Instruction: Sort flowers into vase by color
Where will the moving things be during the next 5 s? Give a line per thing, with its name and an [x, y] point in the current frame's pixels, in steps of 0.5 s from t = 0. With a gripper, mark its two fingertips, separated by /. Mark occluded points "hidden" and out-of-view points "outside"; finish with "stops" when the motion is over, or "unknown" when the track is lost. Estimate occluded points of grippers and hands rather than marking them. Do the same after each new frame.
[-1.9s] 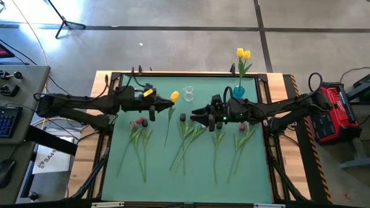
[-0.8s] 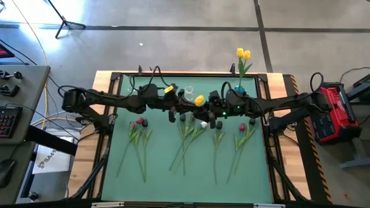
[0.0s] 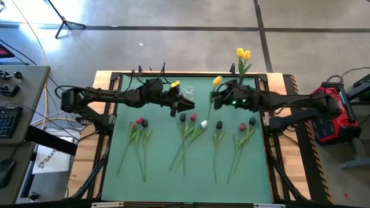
yellow tulip: [212, 98] [241, 74] [247, 69] [249, 68] [249, 69] [241, 78] [241, 80] [243, 80] [246, 80] [252, 77] [256, 75]
robot's left gripper: [194, 104]/[194, 107] [188, 102]/[189, 105] [187, 100]/[188, 103] [186, 100]/[187, 103] [185, 101]/[187, 103] [185, 100]/[187, 103] [184, 101]/[186, 104] [179, 106]/[181, 109] [174, 112]/[177, 115] [175, 121]/[178, 123] [183, 127]/[186, 128]
robot's right gripper: [212, 92]/[212, 92] [243, 66]/[243, 66] [252, 61]/[252, 61] [253, 58]/[253, 58] [251, 60]/[251, 60] [245, 72]/[246, 71] [241, 73]/[245, 73] [246, 72]/[255, 73] [244, 78]/[251, 79] [259, 61]/[267, 62] [253, 67]/[261, 67]

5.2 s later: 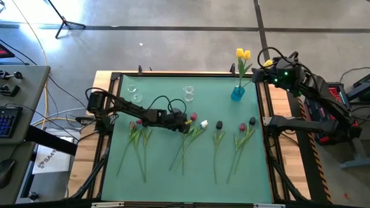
black tulip: [183, 140] [183, 139] [185, 104] [183, 70] [182, 63] [185, 65] [186, 68] stops
robot's left gripper: [183, 127]/[186, 127] [186, 127]/[186, 127] [188, 92]/[188, 92] [183, 57]/[183, 57] [181, 54]/[181, 54] [186, 57]/[186, 57] [188, 64]/[190, 66] [188, 71]/[191, 74] [180, 69]/[183, 73] [182, 74]/[185, 79] [181, 74]/[184, 79]
robot's right gripper: [252, 69]/[260, 69] [251, 72]/[259, 71] [248, 77]/[255, 76] [237, 82]/[244, 82] [237, 81]/[244, 81] [236, 82]/[243, 81] [235, 93]/[242, 93] [239, 121]/[248, 121] [235, 131]/[242, 132] [245, 128]/[249, 129] [245, 137]/[249, 137]

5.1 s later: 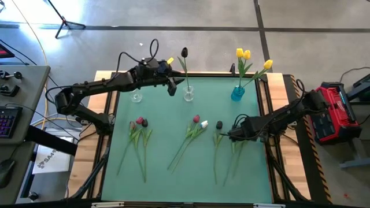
black tulip: [242, 144] [239, 144] [226, 120] [212, 94] [201, 88] [198, 84] [196, 79] [189, 67] [188, 66] [188, 71] [186, 72]
robot's left gripper: [181, 73]/[184, 79] [180, 73]/[183, 78] [188, 83]/[188, 89] [198, 92]/[197, 98] [200, 95]/[200, 102] [201, 91]/[200, 96] [199, 86]/[199, 86] [189, 67]/[189, 67] [190, 69]/[190, 69] [187, 74]/[188, 76] [179, 72]/[182, 76]
robot's right gripper: [246, 136]/[249, 136] [243, 135]/[244, 136] [223, 102]/[223, 102] [206, 86]/[206, 86] [199, 85]/[199, 85] [198, 85]/[198, 85] [199, 87]/[201, 85] [208, 87]/[213, 83] [209, 87]/[214, 83] [218, 91]/[223, 88] [226, 117]/[232, 116]

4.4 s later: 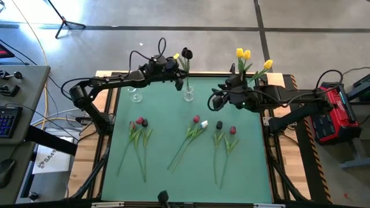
black tulip: [217, 148] [217, 148] [217, 148] [216, 146] [215, 144] [214, 141] [211, 132] [208, 119] [205, 114] [199, 106] [199, 105]
robot's left gripper: [188, 73]/[189, 74] [182, 73]/[185, 77] [175, 76]/[179, 81] [178, 82]/[181, 87] [177, 89]/[180, 94] [180, 95]/[183, 100] [187, 105]/[189, 110] [193, 105]/[194, 110] [196, 104]/[197, 109] [201, 100]/[202, 105] [202, 98]/[202, 100]
robot's right gripper: [214, 89]/[219, 86] [227, 109]/[233, 108] [218, 133]/[222, 133] [219, 129]/[221, 129] [217, 132]/[219, 132] [214, 131]/[214, 131] [207, 115]/[207, 115] [203, 104]/[203, 104] [201, 100]/[201, 100] [197, 90]/[197, 90] [198, 89]/[198, 89]

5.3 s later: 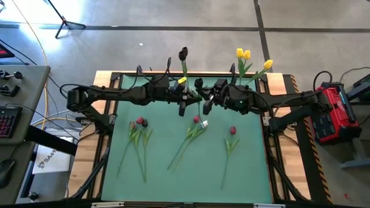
black tulip: [199, 104] [196, 95] [190, 82] [185, 72] [185, 73] [185, 76] [185, 79] [183, 77] stops
robot's left gripper: [202, 99]/[202, 99] [198, 89]/[198, 89] [189, 64]/[189, 64] [185, 67]/[185, 67] [186, 66]/[186, 66] [185, 72]/[185, 72] [185, 70]/[188, 73] [180, 68]/[184, 72] [169, 72]/[173, 76] [159, 88]/[163, 92] [144, 110]/[148, 112]
robot's right gripper: [198, 89]/[198, 88] [205, 86]/[209, 82] [214, 88]/[219, 85] [215, 86]/[220, 83] [215, 85]/[220, 82] [214, 85]/[220, 83] [215, 89]/[220, 86] [218, 96]/[224, 94] [217, 108]/[223, 106] [213, 117]/[217, 115] [209, 123]/[214, 121]

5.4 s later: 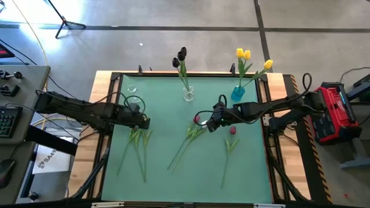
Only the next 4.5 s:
black tulip: [182, 76] [182, 76] [182, 76] [182, 76] [182, 76] [182, 76] [182, 76] [181, 76] [178, 80] [176, 83]
black tulip: [145, 146] [146, 146] [146, 145] [158, 135] [178, 103] [183, 76] [187, 74] [188, 78] [183, 83] [182, 88]
red tulip: [137, 148] [133, 148] [129, 148] stops
robot's left gripper: [141, 123]/[146, 123] [144, 129]/[149, 130] [146, 129]/[147, 130] [161, 126]/[161, 126] [176, 86]/[176, 86] [181, 59]/[181, 59] [188, 62]/[189, 62] [187, 67]/[190, 71] [179, 72]/[183, 78] [178, 81]/[182, 88]
robot's right gripper: [209, 123]/[214, 120] [210, 125]/[215, 122] [210, 124]/[215, 122] [210, 123]/[215, 120] [211, 123]/[215, 120] [211, 123]/[216, 120] [211, 123]/[216, 120] [211, 123]/[216, 121] [221, 127]/[227, 126] [229, 138]/[235, 137]

